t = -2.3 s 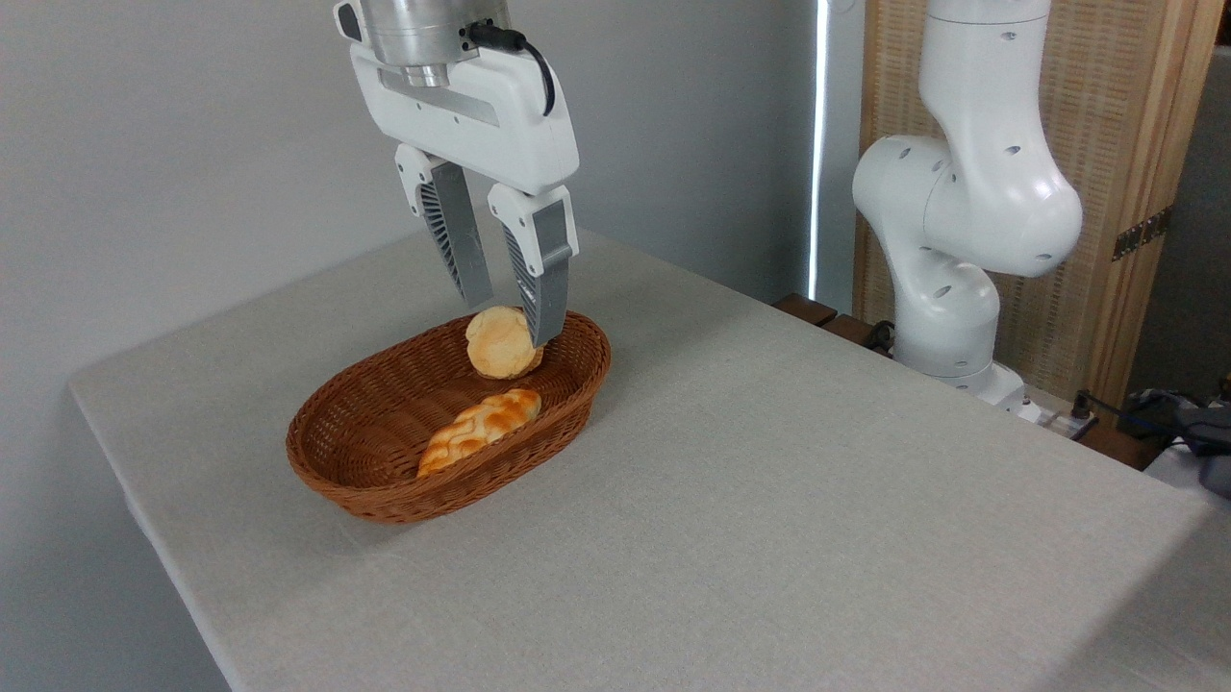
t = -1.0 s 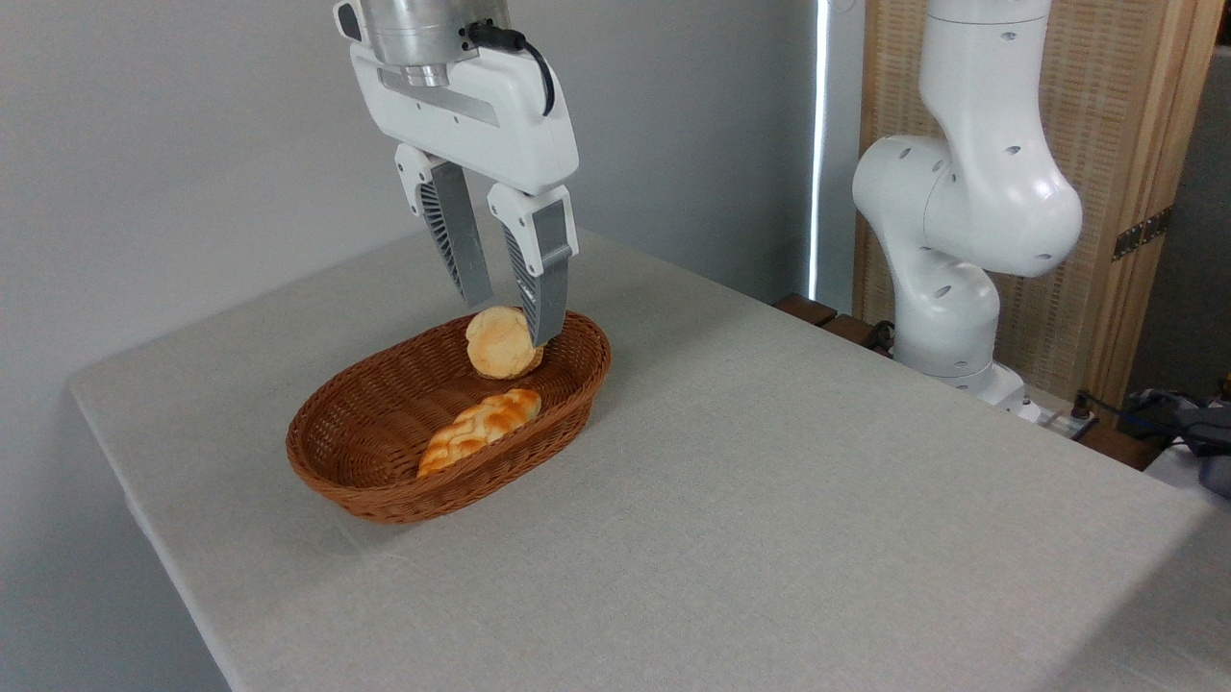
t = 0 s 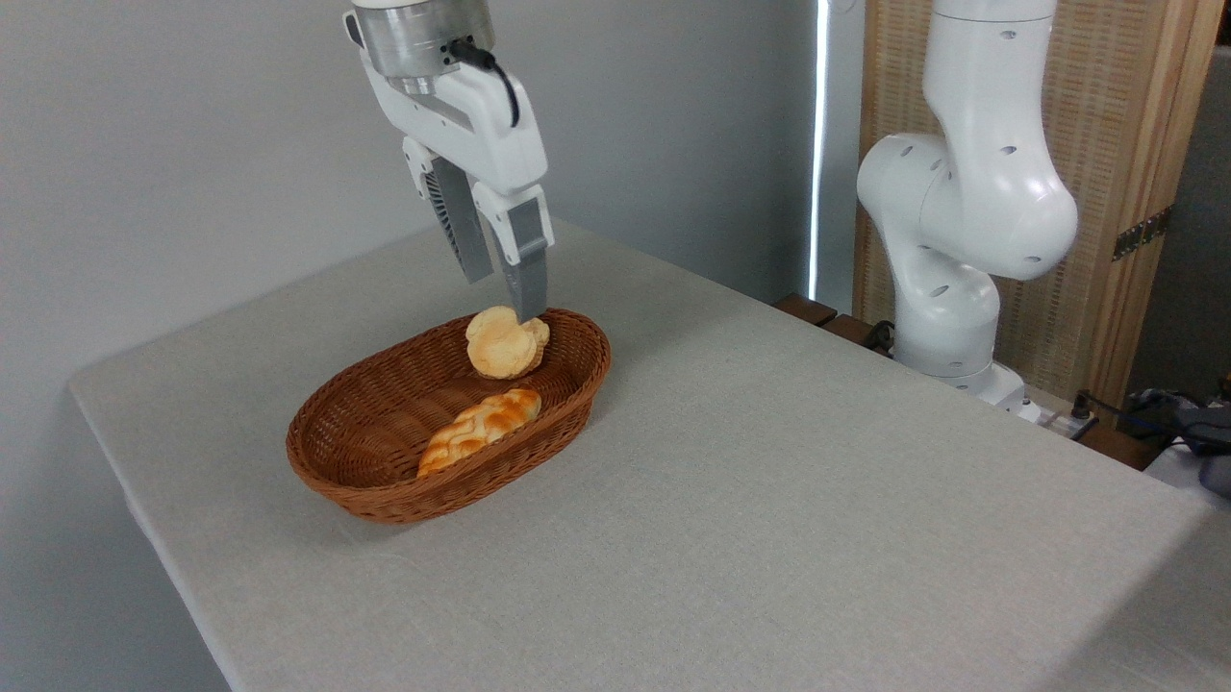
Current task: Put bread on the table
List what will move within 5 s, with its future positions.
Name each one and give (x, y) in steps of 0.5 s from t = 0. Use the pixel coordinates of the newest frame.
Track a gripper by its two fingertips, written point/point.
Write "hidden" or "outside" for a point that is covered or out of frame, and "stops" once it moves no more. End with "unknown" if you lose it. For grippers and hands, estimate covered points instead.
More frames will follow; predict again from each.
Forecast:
white gripper with gray fingers: (479, 277)/(531, 317) (475, 265)/(506, 306) (483, 277)/(500, 317) (495, 294)/(510, 334) (508, 311)/(519, 352) (511, 320)/(523, 361) (512, 329)/(522, 361) (512, 336)/(520, 354) (509, 339)/(518, 349) stops

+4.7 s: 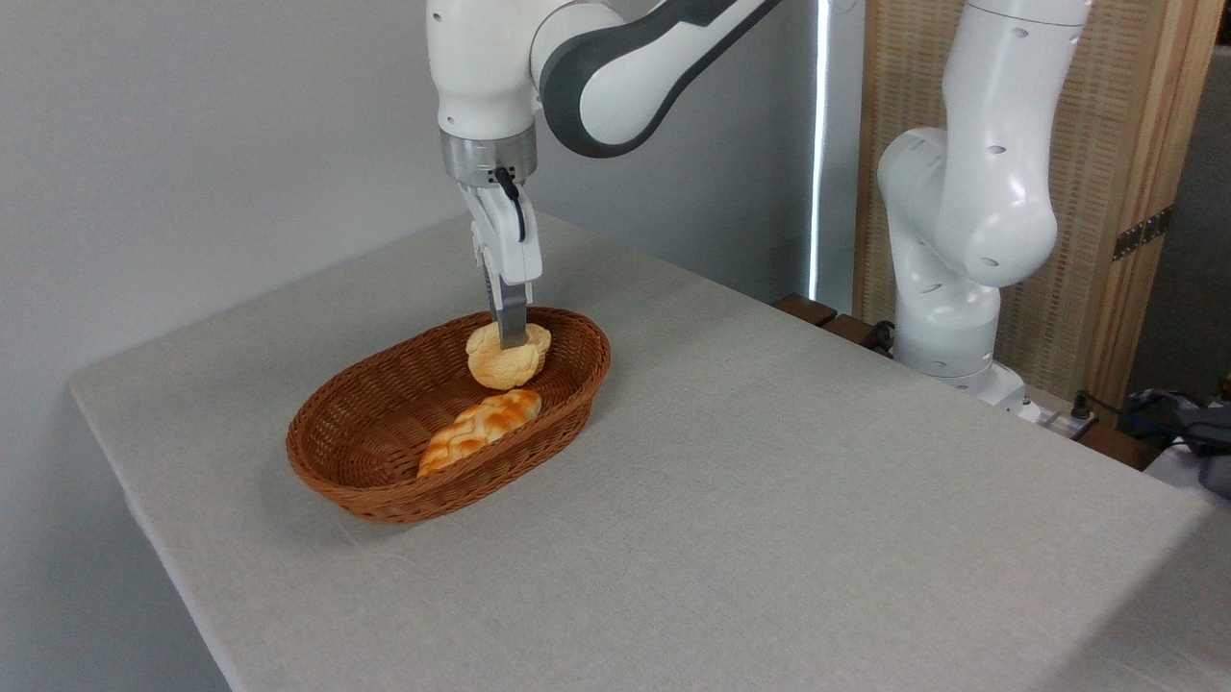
round pale bread roll: (508, 354) (506, 354) (496, 347) (487, 337) (526, 388) (545, 456) (539, 503) (535, 526) stops
white gripper with gray fingers: (506, 338)/(514, 346) (506, 336)/(512, 342) (495, 324)/(503, 332) (484, 309)/(495, 319) (521, 354)/(536, 367) (535, 417)/(553, 433) (528, 419)/(558, 449) (502, 399)/(543, 438) (460, 362)/(511, 408) (456, 328)/(523, 375) (462, 324)/(529, 371)

